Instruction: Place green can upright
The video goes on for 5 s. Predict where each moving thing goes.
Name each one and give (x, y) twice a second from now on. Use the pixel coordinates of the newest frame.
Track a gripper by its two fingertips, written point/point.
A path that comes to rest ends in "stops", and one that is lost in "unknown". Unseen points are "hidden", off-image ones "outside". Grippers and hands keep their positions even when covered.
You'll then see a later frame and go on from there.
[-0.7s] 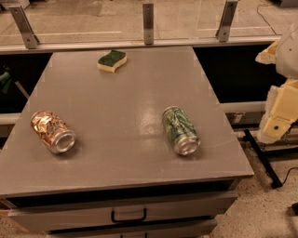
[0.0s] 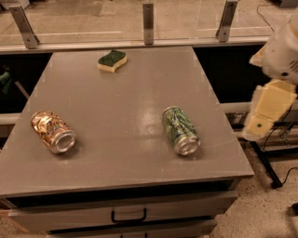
green can: (181, 131) (181, 131) (181, 131) (181, 131) (181, 131) (181, 132) (182, 135) (178, 118) (158, 85) (153, 70) (152, 65)
robot gripper: (249, 137)/(251, 61) (215, 132)/(230, 68) (182, 127)/(209, 74) (164, 126)/(201, 83) (148, 127)/(194, 96) (149, 128)/(193, 111) (161, 130)/(188, 118) (157, 113)/(184, 101) (137, 76)/(163, 65) (132, 59)/(157, 49) (132, 53)/(156, 42)

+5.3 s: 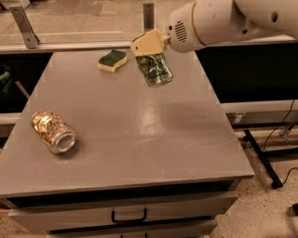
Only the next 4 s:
green can: (152, 62) (146, 53) (142, 54) (136, 64) (135, 68) (136, 72) (136, 76) (137, 78) (140, 79)
robot gripper: (133, 48)/(156, 38) (130, 42)/(151, 30) (128, 46)/(147, 32) (122, 56)/(142, 43) (122, 61)/(141, 47) (124, 66)/(142, 50) (124, 72)/(142, 56) (127, 79)/(151, 59) (137, 89)/(178, 57)

